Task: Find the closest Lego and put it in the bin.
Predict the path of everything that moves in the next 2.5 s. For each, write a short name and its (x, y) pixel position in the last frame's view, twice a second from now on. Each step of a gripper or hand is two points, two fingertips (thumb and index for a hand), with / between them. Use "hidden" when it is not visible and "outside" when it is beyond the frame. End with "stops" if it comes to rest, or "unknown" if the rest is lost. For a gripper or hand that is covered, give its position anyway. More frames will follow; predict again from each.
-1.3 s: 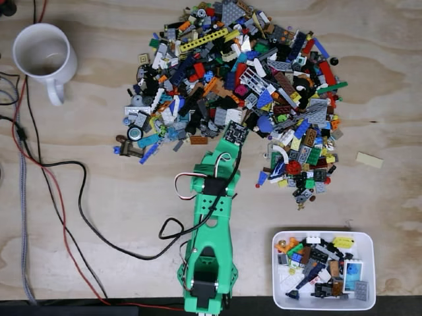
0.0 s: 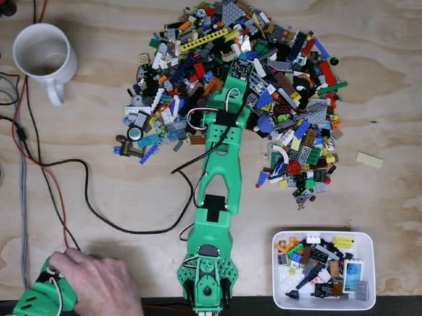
human hand: (66, 294)/(50, 267) (69, 294)/(52, 269) (61, 304)/(45, 282) outside outside outside
gripper: (229, 115)/(234, 104) (233, 97)/(237, 87) (233, 97)/(235, 92) (274, 154)/(278, 150) (314, 253)/(321, 253) (321, 250)/(331, 249)

